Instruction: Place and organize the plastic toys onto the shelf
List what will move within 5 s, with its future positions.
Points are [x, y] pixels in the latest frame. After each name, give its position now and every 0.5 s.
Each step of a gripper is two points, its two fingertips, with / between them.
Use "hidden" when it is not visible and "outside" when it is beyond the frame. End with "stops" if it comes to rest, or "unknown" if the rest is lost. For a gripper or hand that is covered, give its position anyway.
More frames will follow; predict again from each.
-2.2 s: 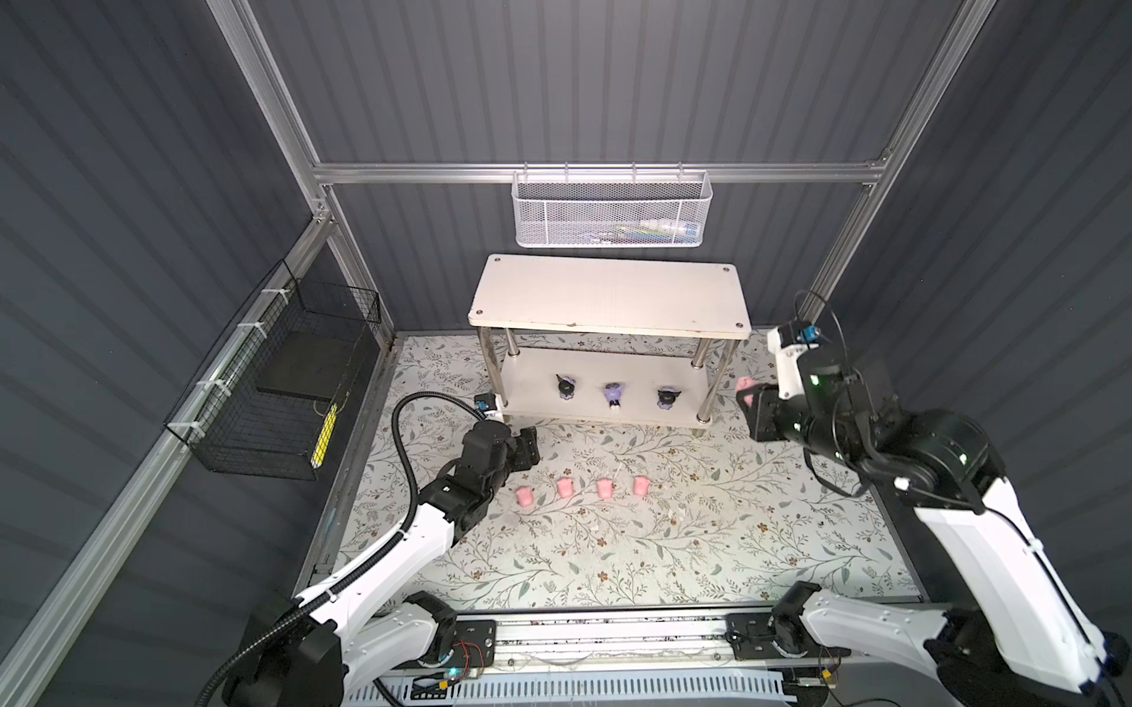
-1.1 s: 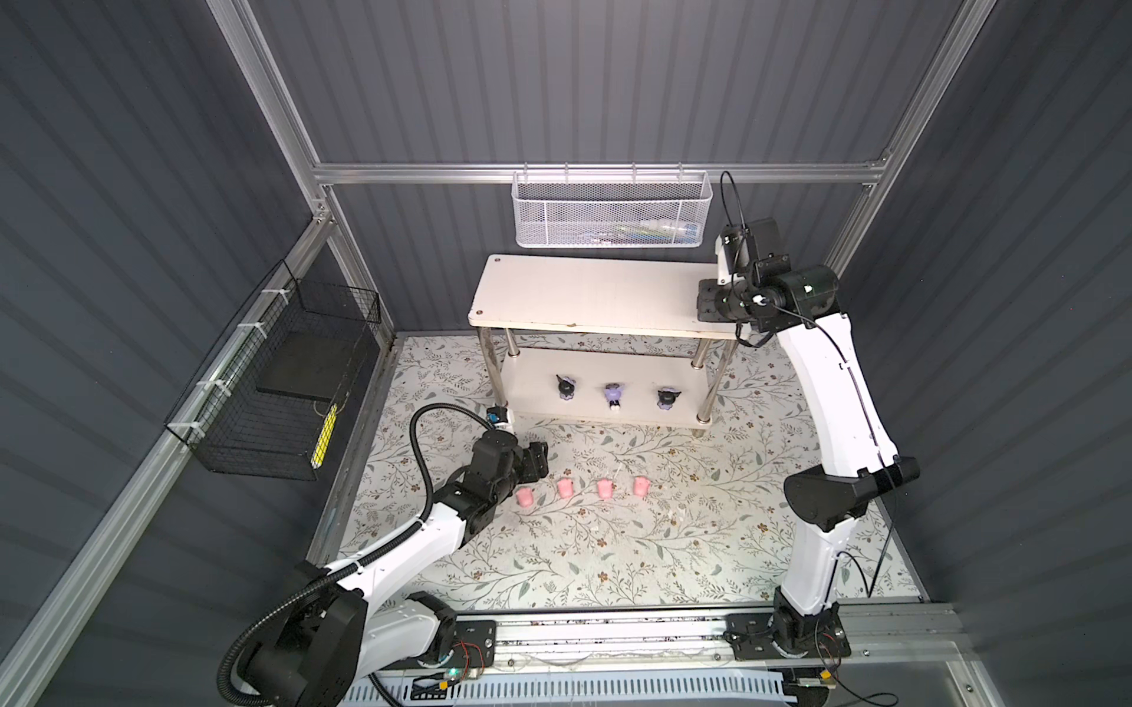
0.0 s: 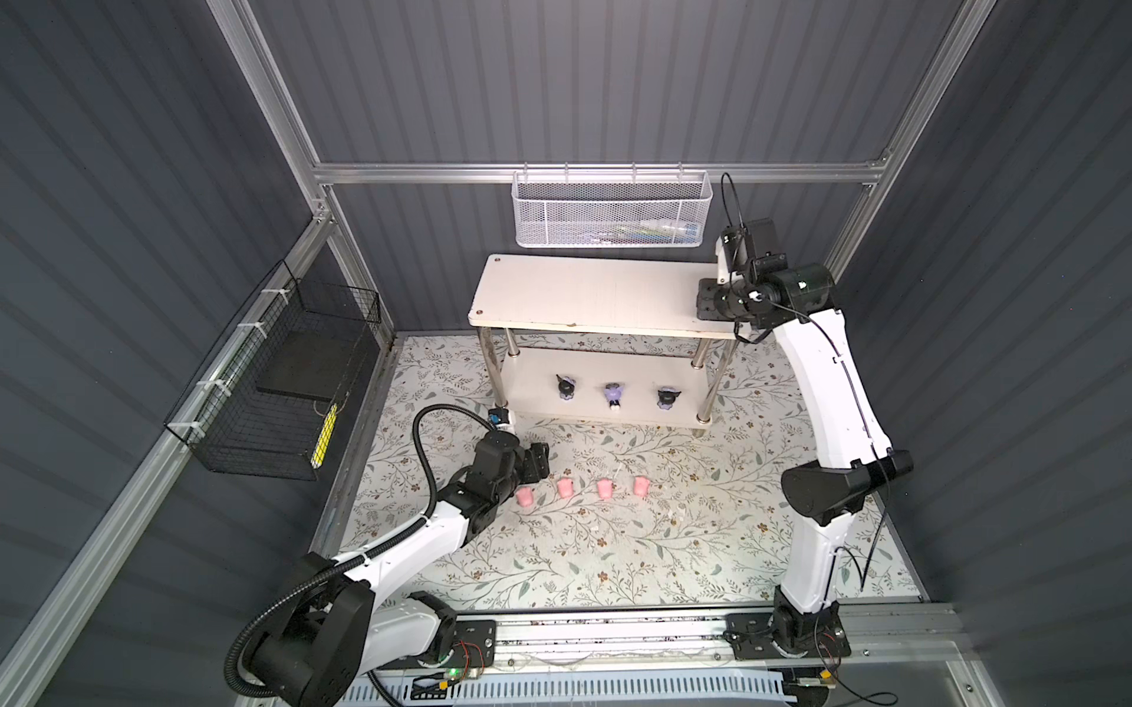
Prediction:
robot's right gripper: [698, 303]/[718, 304] [700, 297]/[734, 300] [726, 364]/[767, 361] [680, 463]/[716, 460] [632, 470]/[663, 472] [623, 479]/[651, 484] [627, 486]/[648, 490] [629, 488]/[645, 491] [640, 484]/[653, 485] [660, 400]/[677, 397] [655, 343]/[674, 338]

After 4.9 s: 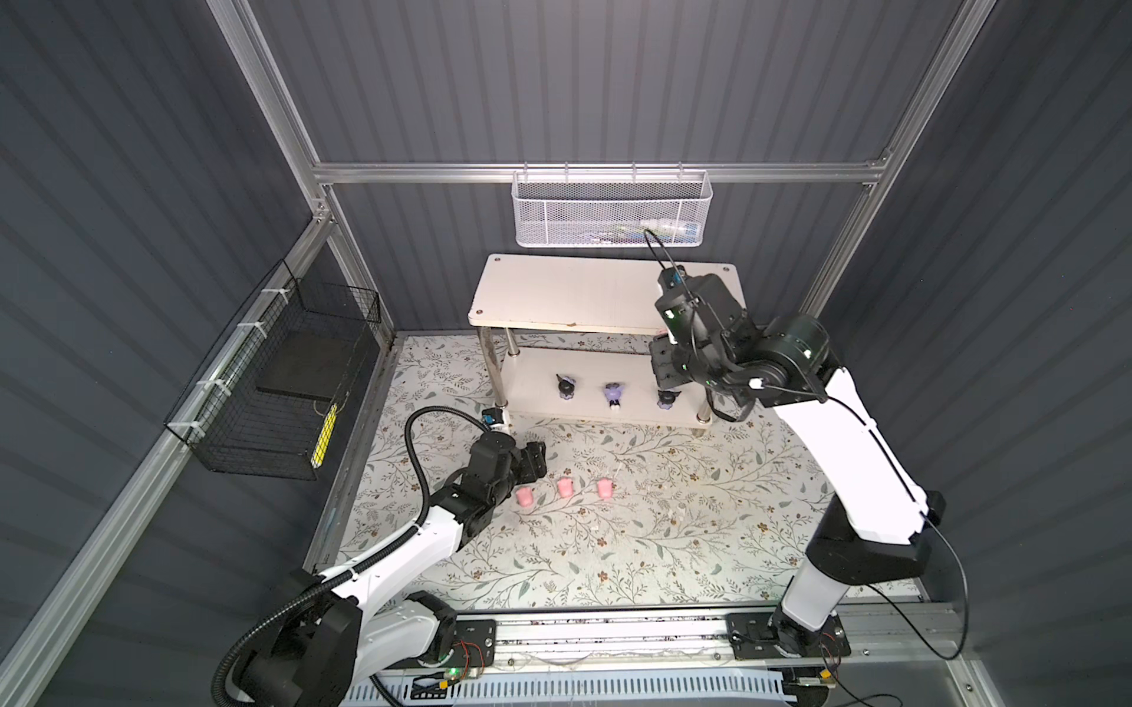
robot's right gripper: [657, 352]/[675, 347] [669, 316]/[687, 313] [661, 307]/[678, 305] [658, 308]/[675, 306] [657, 306]/[676, 304] [655, 302]/[680, 300] [668, 287]/[699, 285] [664, 361]/[696, 351] [616, 480]/[645, 466] [580, 495]/[611, 485] [588, 494]/[619, 488]

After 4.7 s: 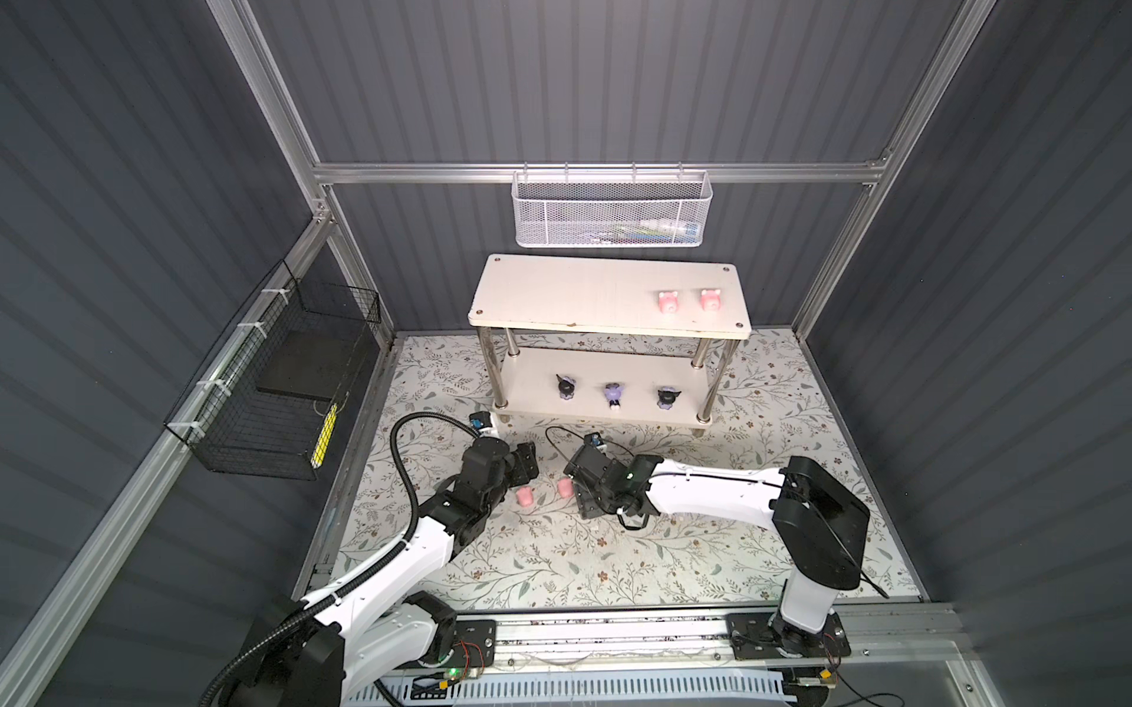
robot's right gripper: [582, 498]/[613, 490] [591, 495]/[621, 490] [595, 496]/[612, 493] [601, 491]/[614, 489] [605, 441]/[622, 437] [602, 357]/[622, 352] [604, 310]/[622, 307] stops

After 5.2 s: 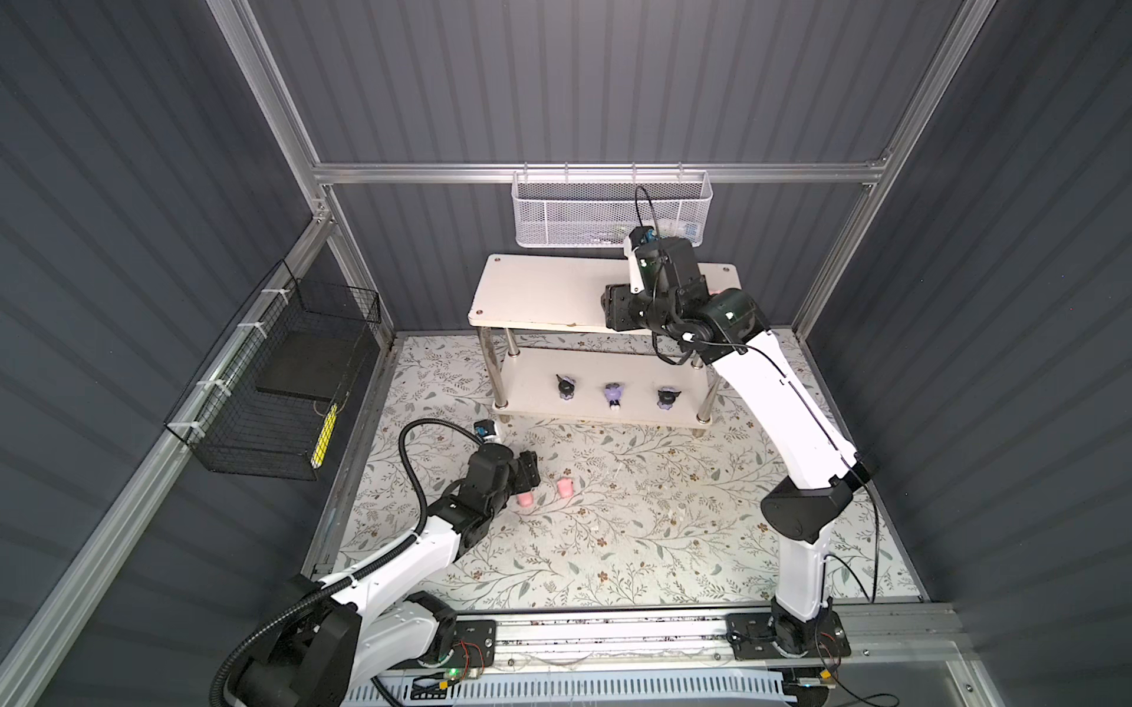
robot's right gripper: [600, 301]/[631, 299] [594, 311]/[624, 308] [589, 311]/[619, 308] [580, 313]/[610, 309] [574, 321]/[605, 316] [569, 312]/[600, 307] [566, 318]/[596, 313] [569, 317]/[599, 312] [571, 317]/[600, 313] [567, 317]/[596, 312] [582, 345]/[611, 332]

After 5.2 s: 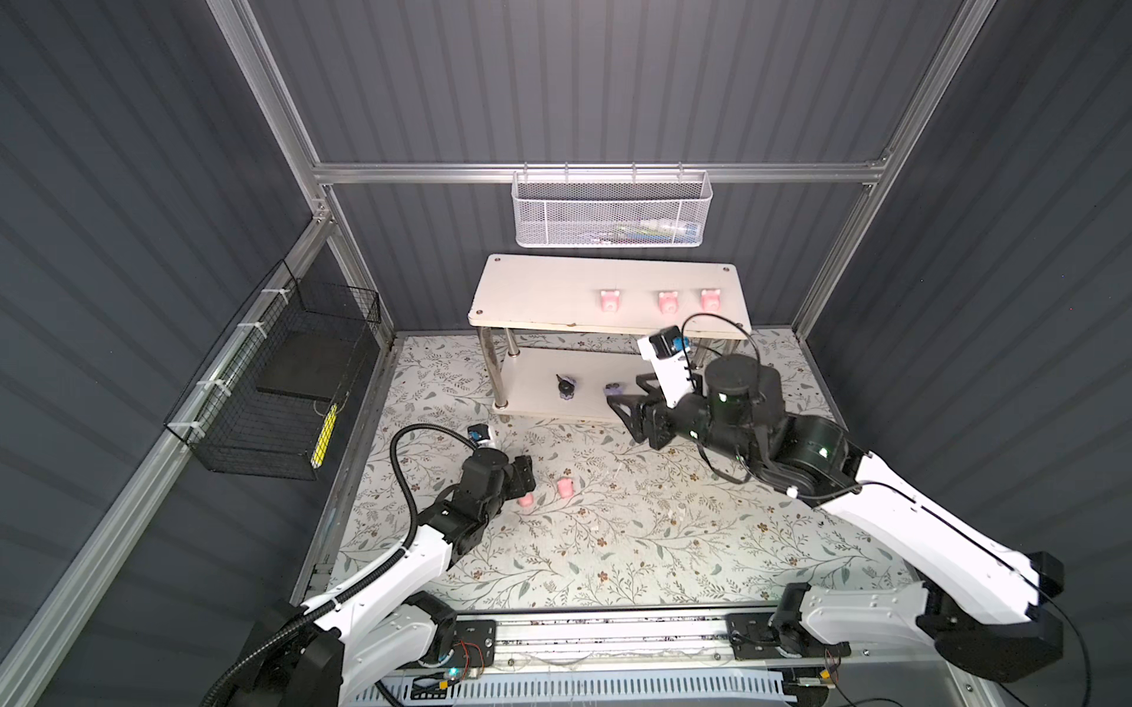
robot's left gripper: [495, 467]/[529, 459] [490, 485]/[524, 472] [505, 512]/[537, 500] [510, 504]/[535, 493] [516, 502]/[533, 495] [519, 501]/[533, 495] [522, 490]/[533, 486] [545, 397]/[560, 396] [563, 358]/[580, 360] [555, 327]/[572, 329] [556, 305]/[572, 308]
robot's right gripper: [608, 400]/[635, 382] [635, 497]/[661, 483] [641, 504]/[668, 496] [648, 504]/[675, 499] [649, 505]/[674, 501] [647, 508]/[673, 504] [646, 508]/[671, 504] [646, 512]/[671, 509] stops

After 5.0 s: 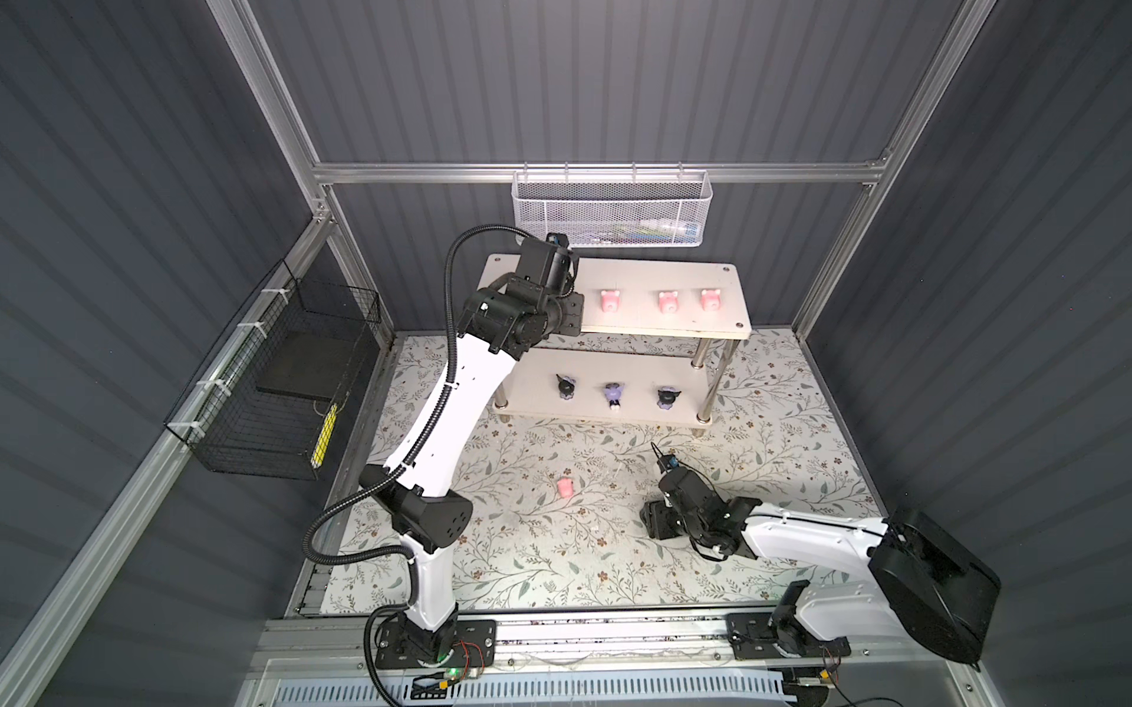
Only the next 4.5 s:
robot's left gripper: [556, 305]/[572, 308] [556, 301]/[571, 303] [555, 297]/[570, 298] [554, 297]/[571, 298] [546, 294]/[574, 296] [538, 273]/[571, 274] [499, 295]/[534, 294] [472, 413]/[503, 408] [518, 480]/[547, 473] [543, 492]/[573, 488]
robot's right gripper: [641, 515]/[666, 511] [640, 509]/[664, 504] [648, 483]/[672, 477] [650, 482]/[676, 476] [649, 483]/[674, 477] [648, 483]/[674, 477] stops

